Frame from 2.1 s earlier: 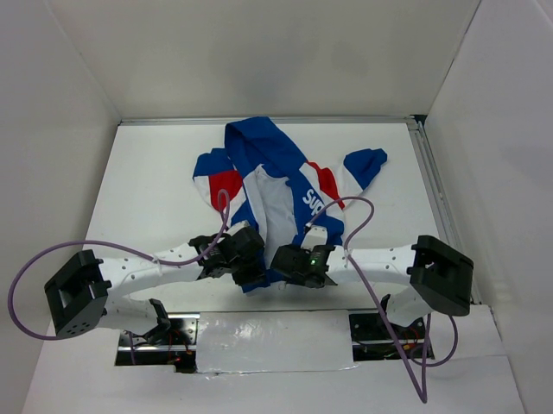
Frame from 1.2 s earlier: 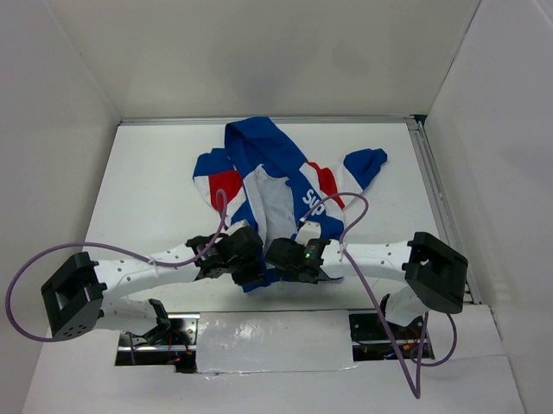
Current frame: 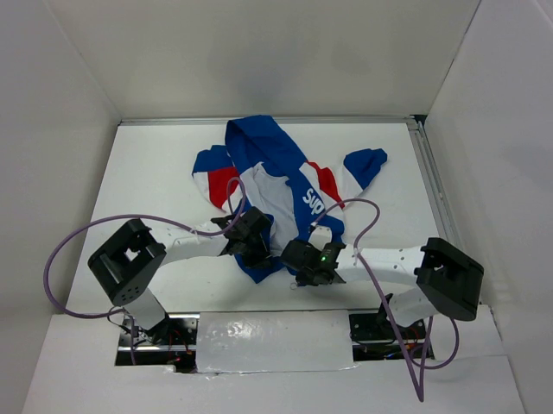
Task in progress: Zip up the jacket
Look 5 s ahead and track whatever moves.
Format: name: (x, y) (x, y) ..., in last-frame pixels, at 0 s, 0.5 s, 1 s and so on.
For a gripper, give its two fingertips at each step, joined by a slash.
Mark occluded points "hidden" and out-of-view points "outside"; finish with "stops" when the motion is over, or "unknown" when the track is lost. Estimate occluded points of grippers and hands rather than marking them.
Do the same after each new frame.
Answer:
robot's left gripper: (268, 265)/(269, 265) (275, 257)/(276, 256) stops
robot's right gripper: (303, 277)/(304, 278) (295, 258)/(295, 258) (292, 248)/(292, 248) (288, 249)/(288, 249) (285, 255)/(285, 255) stops

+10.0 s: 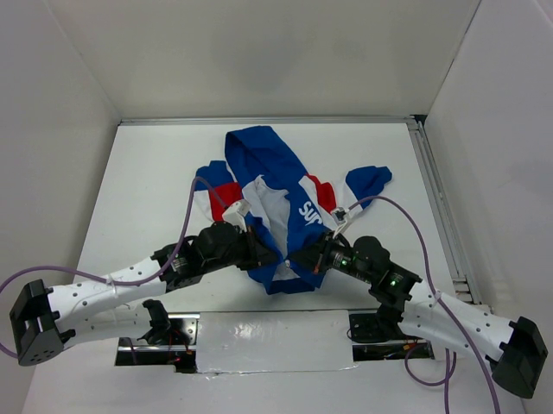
robot's left gripper: (276, 255)/(277, 255) (275, 255)/(276, 255) (275, 255)/(276, 255) (275, 255)/(276, 255) (274, 254)/(275, 254) (275, 255)/(276, 255) (276, 255)/(277, 255) (278, 256)/(280, 256) (284, 260)/(285, 260) (289, 262)/(290, 263) (286, 263)/(293, 265)

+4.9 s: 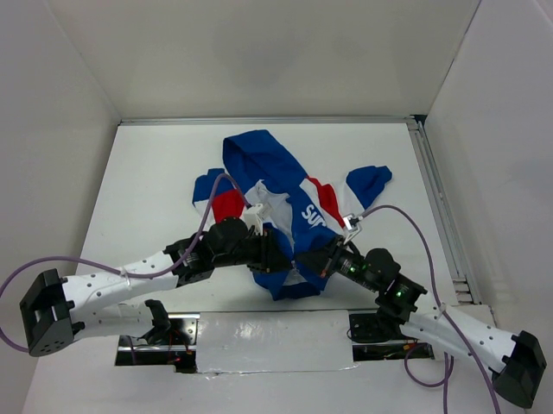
robot's left gripper: (287, 263)/(292, 264) (288, 264)/(291, 265) (290, 266)/(290, 266) (296, 268)/(296, 268) (301, 269)/(301, 269) (301, 270)/(301, 270) (284, 268)/(284, 268) (283, 261)/(283, 261) stops
robot's right gripper: (295, 254)/(295, 254) (293, 256)/(293, 256) (293, 253)/(293, 253) (298, 250)/(298, 250) (306, 250)/(306, 250) (306, 245)/(308, 246) (304, 240)/(319, 239) (290, 274)/(306, 264) (280, 269)/(296, 260) (282, 267)/(289, 263) (288, 264)/(288, 264)

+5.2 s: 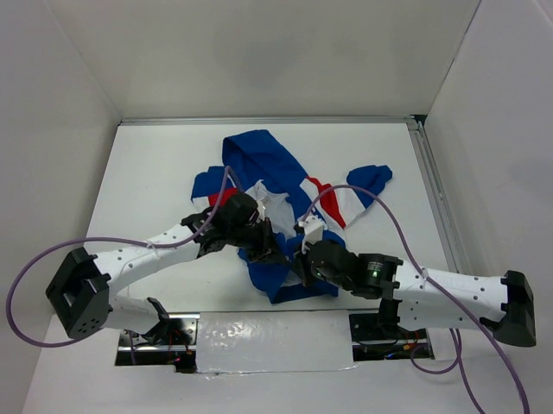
robot's left gripper: (286, 262)/(286, 262) (286, 267)/(286, 267) (290, 268)/(290, 268) (290, 272)/(290, 272) (264, 271)/(291, 278) (265, 262)/(290, 279) (274, 251)/(297, 271) (270, 256)/(289, 279) (274, 252)/(290, 273) (284, 258)/(287, 262) (286, 259)/(286, 259)
robot's right gripper: (291, 265)/(291, 265) (294, 267)/(294, 267) (297, 259)/(297, 259) (296, 262)/(296, 262) (295, 262)/(295, 262) (294, 262)/(294, 262) (295, 262)/(295, 262) (298, 256)/(298, 256) (296, 255)/(296, 255) (294, 256)/(294, 256) (294, 250)/(294, 250)

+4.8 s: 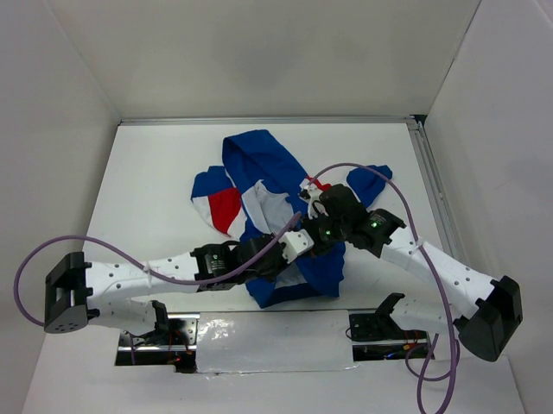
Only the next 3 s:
blue, red and white hooded jacket: (289, 219) (288, 219) (288, 218) (292, 219) (295, 216) (297, 214) (299, 212)
robot's left gripper: (287, 258)/(287, 258) (282, 260)/(282, 260) (280, 267)/(280, 267) (287, 281)/(287, 281) (280, 284)/(280, 284) (260, 292)/(279, 315) (189, 208)/(213, 196)
robot's right gripper: (295, 254)/(295, 254) (289, 250)/(289, 250) (286, 252)/(286, 252) (308, 212)/(308, 212) (312, 166)/(312, 166) (316, 138)/(345, 141) (402, 152)/(431, 171)

